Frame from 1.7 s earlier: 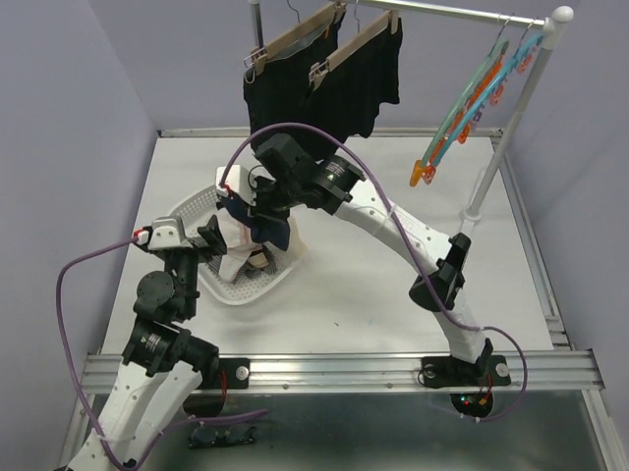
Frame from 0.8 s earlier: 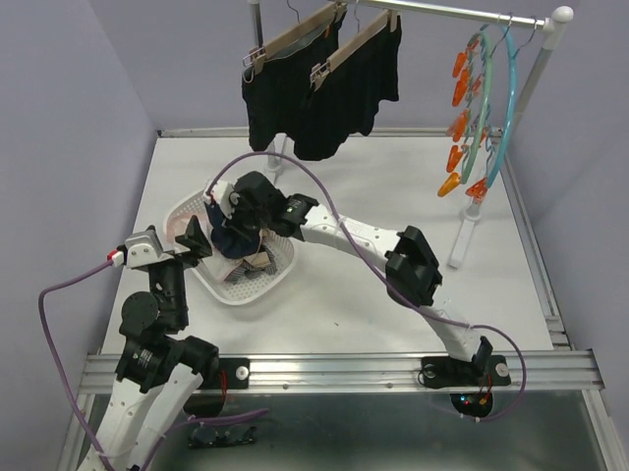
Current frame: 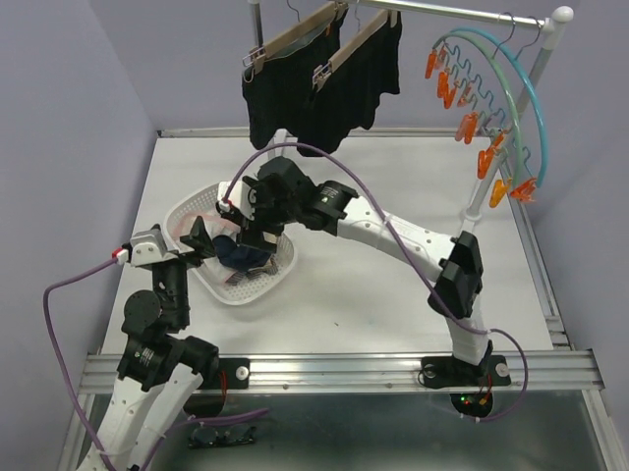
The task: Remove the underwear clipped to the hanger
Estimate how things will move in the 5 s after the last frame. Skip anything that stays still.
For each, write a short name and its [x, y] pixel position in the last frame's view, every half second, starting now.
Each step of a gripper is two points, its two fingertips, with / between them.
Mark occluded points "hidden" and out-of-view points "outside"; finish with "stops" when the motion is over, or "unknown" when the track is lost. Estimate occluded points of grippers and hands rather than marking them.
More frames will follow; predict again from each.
black underwear: [350, 88] [349, 88] [348, 90] [349, 90] [348, 91] [351, 86] [352, 82] [353, 78] [358, 71] [361, 63] [371, 61]
wooden clip hanger: [356, 45] [356, 45] [355, 45] [355, 45] [355, 45] [358, 43] [359, 40] [357, 36] [353, 33] [350, 31] [357, 32]
robot's left gripper: [160, 223]/[200, 215] [192, 209]/[231, 209] [235, 150]/[271, 160] [266, 66]/[299, 73] [305, 45]/[328, 45] [317, 42]/[337, 41] [331, 56]/[351, 57] [334, 57]/[352, 59] [339, 58]/[351, 60] [346, 58]/[350, 59] [357, 54]/[361, 54]
robot's right gripper: [250, 246]/[253, 209] [291, 252]/[289, 212] [351, 260]/[354, 226] [370, 293]/[375, 264] [377, 288]/[385, 260] [381, 283]/[389, 254] [383, 281]/[392, 252] [386, 278]/[395, 249] [388, 277]/[397, 248] stops

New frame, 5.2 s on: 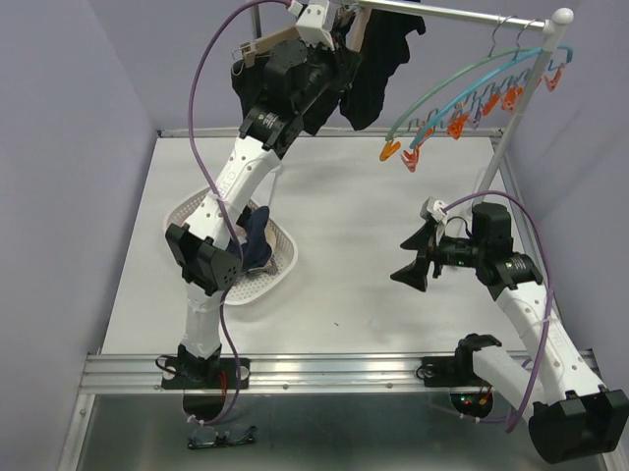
black underwear: [376, 62] [368, 67] [362, 76] [352, 106] [343, 175] [348, 244] [361, 272] [362, 278] [361, 283] stops
wooden clip hanger: [358, 32] [354, 36] [353, 42] [348, 70] [338, 144] [342, 221] [360, 255] [364, 264] [363, 269] [363, 271] [367, 263]
robot's left gripper: [355, 53]/[359, 54] [351, 59]/[355, 60] [343, 72]/[348, 74] [332, 101]/[337, 103] [308, 187]/[312, 190] [309, 254]/[311, 257] [321, 269]/[323, 273] [325, 277]/[326, 281] [325, 278]/[326, 283] [325, 280]/[326, 284] [329, 274]/[330, 279]
robot's right gripper: [390, 275]/[400, 246] [390, 274]/[400, 246] [390, 274]/[400, 246] [392, 274]/[402, 245] [395, 280]/[404, 247] [406, 275]/[410, 233] [409, 275]/[414, 235] [406, 275]/[407, 237] [406, 276]/[404, 251] [405, 267]/[404, 258] [408, 254]/[408, 245]

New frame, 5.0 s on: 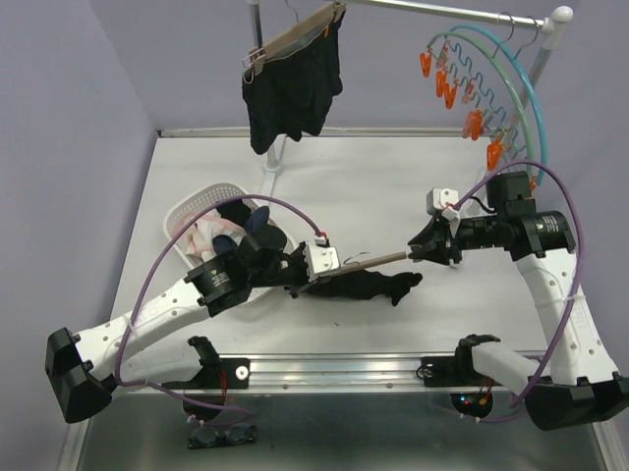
black underwear: [362, 286] [351, 311] [354, 313] [356, 313] [359, 313] [360, 313] [361, 313] [361, 313] [356, 312] [352, 310] [352, 309]
wooden clip hanger: [367, 263] [372, 265] [380, 267] [388, 270] [395, 272] [403, 273] stops
robot's left gripper: [329, 274]/[330, 279] [336, 276]/[336, 281] [350, 276]/[350, 280] [353, 278]/[354, 283] [351, 270]/[353, 281] [341, 248]/[348, 283] [332, 262]/[335, 296] [340, 256]/[344, 288] [346, 275]/[346, 276] [337, 246]/[345, 285] [354, 247]/[359, 286]
robot's right gripper: [408, 254]/[408, 244] [408, 266]/[410, 228] [402, 282]/[400, 249] [388, 277]/[387, 272] [390, 273]/[390, 270] [400, 274]/[400, 271] stops

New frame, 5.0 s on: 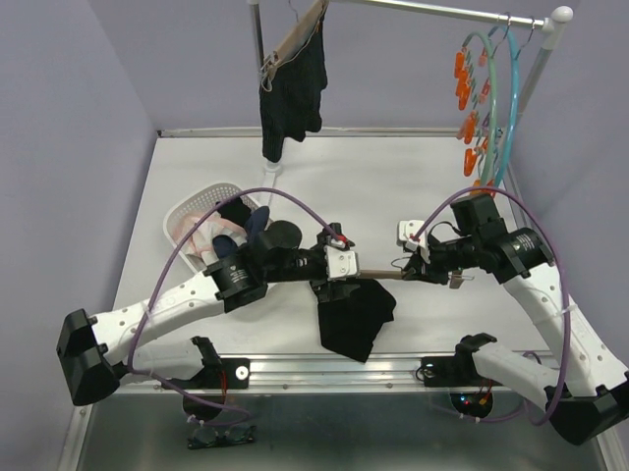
wooden clip hanger: [405, 276] [405, 278] [405, 277] [378, 241] [371, 181] [393, 102] [406, 61] [402, 43] [391, 38] [382, 34] [380, 34]
robot's left gripper: [354, 247]/[359, 286] [372, 263]/[372, 287] [372, 278]/[372, 282] [352, 273]/[353, 277] [342, 200]/[345, 202] [378, 116]/[381, 118] [390, 93]/[393, 94] [391, 68]/[395, 69] [386, 53]/[389, 54] [378, 52]/[382, 52] [378, 47]/[382, 47]
robot's right gripper: [402, 276]/[402, 273] [401, 279]/[401, 276] [401, 282]/[401, 273] [424, 244]/[446, 209] [444, 248]/[478, 227] [419, 274]/[442, 247] [415, 276]/[437, 247] stops

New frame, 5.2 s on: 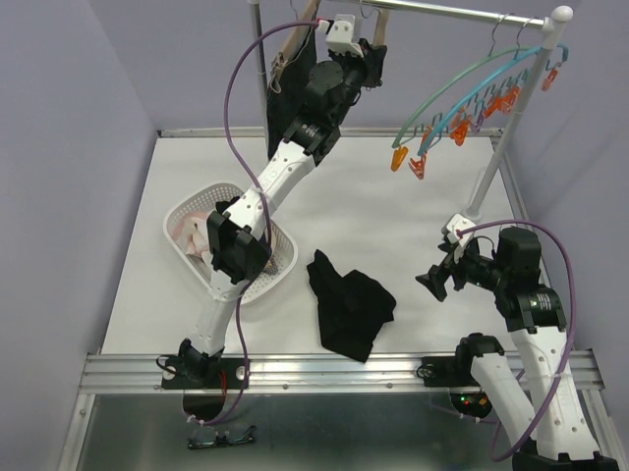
wooden clip hanger: [379, 33] [380, 34] [378, 37] [374, 42] [370, 48] [370, 48] [371, 46] stops
robot's left gripper: [378, 46]/[381, 46] [377, 47]/[381, 47] [370, 47]/[389, 48] [360, 29]/[387, 30] [349, 16]/[379, 18] [321, 58]/[357, 67] [272, 170]/[305, 188] [307, 259]/[332, 272] [325, 298]/[356, 295] [344, 304]/[362, 298] [344, 299]/[345, 299]

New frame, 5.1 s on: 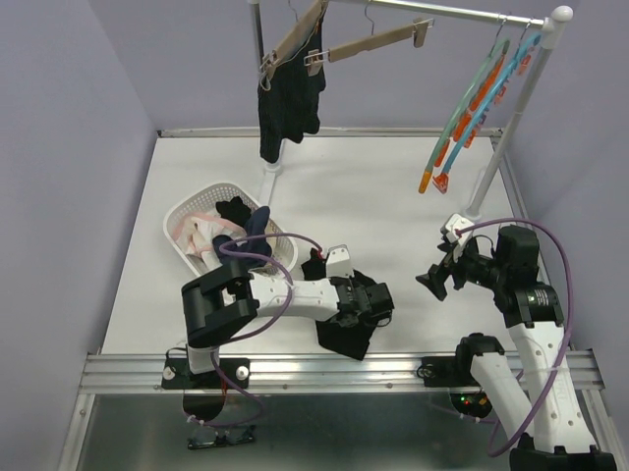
black underwear: [345, 309] [335, 288] [295, 256] [243, 233] [234, 232] stops
robot's left gripper: [343, 297]/[343, 297] [319, 265]/[320, 265] [252, 215]/[253, 214] [175, 162]/[175, 162] [209, 178]/[210, 177] [231, 216]/[237, 213] [217, 221]/[240, 207] [209, 178]/[243, 173] [234, 115]/[267, 121] [254, 103]/[284, 119] [264, 97]/[291, 110]

